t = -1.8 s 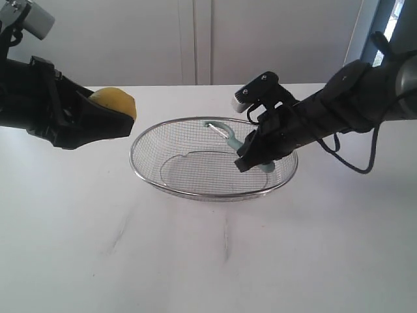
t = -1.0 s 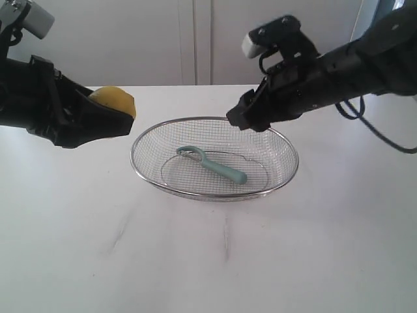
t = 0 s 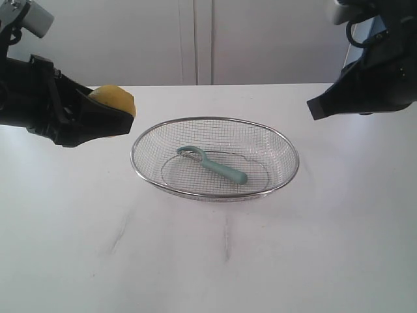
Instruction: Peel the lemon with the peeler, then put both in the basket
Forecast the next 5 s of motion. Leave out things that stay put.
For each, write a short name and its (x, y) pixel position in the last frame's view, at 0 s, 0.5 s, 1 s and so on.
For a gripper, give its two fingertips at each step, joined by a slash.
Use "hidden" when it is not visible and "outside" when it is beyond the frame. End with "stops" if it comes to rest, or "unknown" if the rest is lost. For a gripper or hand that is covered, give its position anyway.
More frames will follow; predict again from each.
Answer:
yellow lemon: (111, 110) (111, 117) (139, 106) (167, 134) (194, 161) (193, 164) (199, 168) stops
robot's left gripper: (105, 103)/(129, 121) (103, 111)/(130, 123) (130, 106)/(158, 112) (174, 139)/(200, 146) (185, 156)/(209, 168) (184, 156)/(210, 169) (182, 129)/(206, 143) (126, 120)/(128, 120) (125, 111)/(126, 112) (125, 109)/(126, 110) (127, 99)/(128, 100)
robot's right gripper: (334, 97)/(334, 97) (334, 97)/(334, 97) (333, 101)/(333, 101) (331, 98)/(331, 98) (331, 97)/(331, 97) (328, 97)/(328, 97) (328, 97)/(328, 97) (328, 97)/(328, 97) (329, 104)/(329, 104) (332, 98)/(332, 98) outside

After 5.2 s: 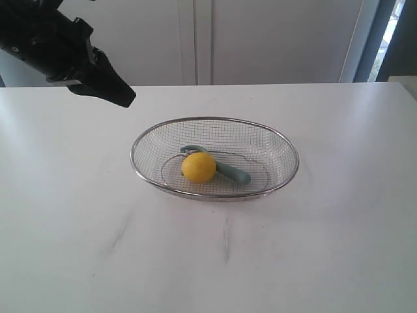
robot's left gripper: (127, 98)/(128, 99) (127, 98)/(128, 99) (127, 98)/(128, 99) (126, 99)/(128, 99) (126, 99)/(128, 99) (126, 99)/(128, 99) (126, 99)/(128, 99) (121, 88)/(122, 89) outside outside outside

